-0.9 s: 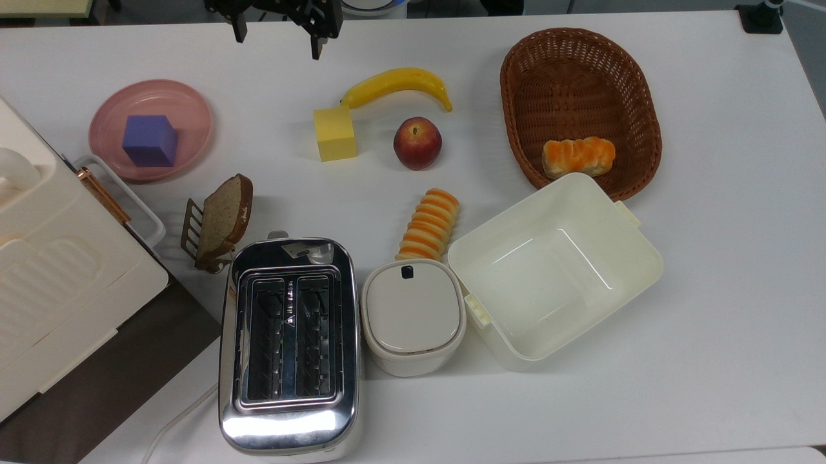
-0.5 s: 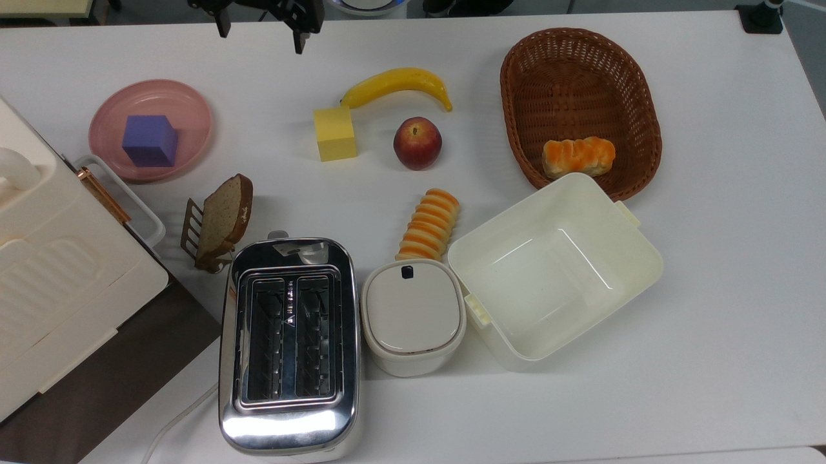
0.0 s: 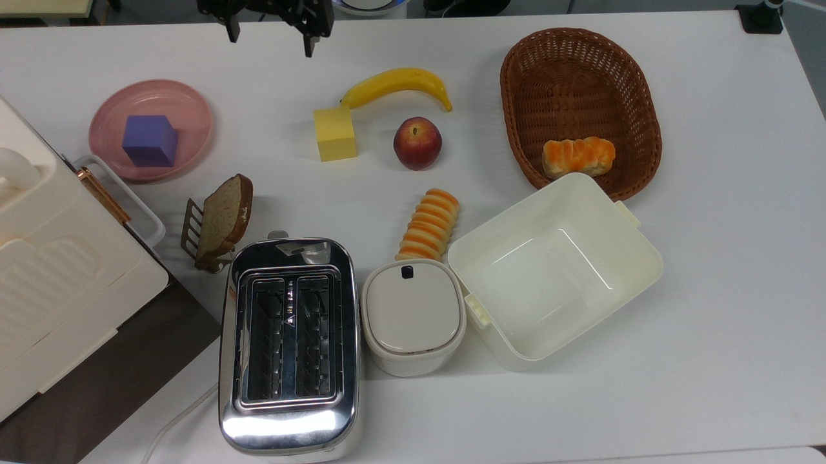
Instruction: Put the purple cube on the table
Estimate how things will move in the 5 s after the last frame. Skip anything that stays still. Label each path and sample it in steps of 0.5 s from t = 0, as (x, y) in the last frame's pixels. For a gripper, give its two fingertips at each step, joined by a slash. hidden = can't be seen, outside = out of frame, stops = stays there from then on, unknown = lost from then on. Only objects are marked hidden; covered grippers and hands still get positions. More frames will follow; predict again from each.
purple cube: (150, 140) (150, 140) (150, 140) (150, 140) (149, 140) (148, 140) (148, 139) (148, 139) (144, 138) (140, 135) (220, 135)
gripper: (237, 37)/(306, 50) (109, 45)/(162, 71) (117, 96)/(165, 121) (114, 110)/(162, 134) (109, 111)/(157, 135) (113, 119)/(163, 141) (107, 115)/(158, 139) (117, 121)/(167, 143) (125, 127)/(156, 140) (120, 124)/(152, 138) (191, 120)/(228, 132)

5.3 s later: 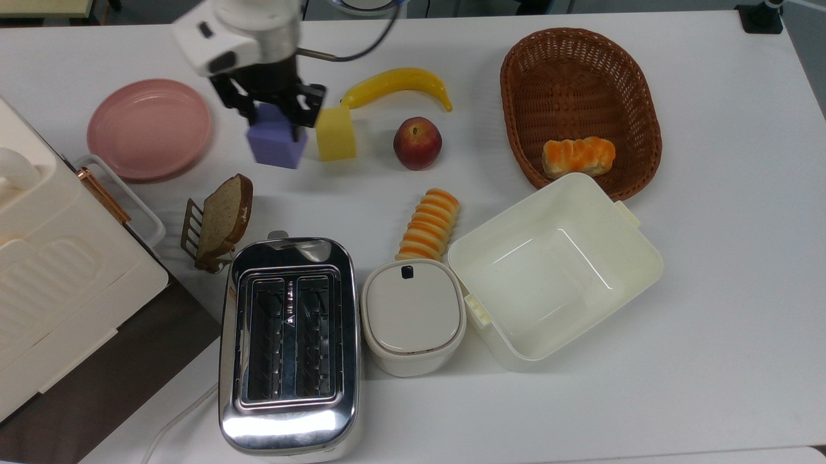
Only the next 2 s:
purple cube: (277, 135) (302, 148) (318, 198) (323, 209) (323, 209)
gripper: (255, 127)/(293, 136) (278, 134)/(321, 142) (270, 130)/(332, 142) (314, 78)/(382, 90) (292, 52)/(364, 68)

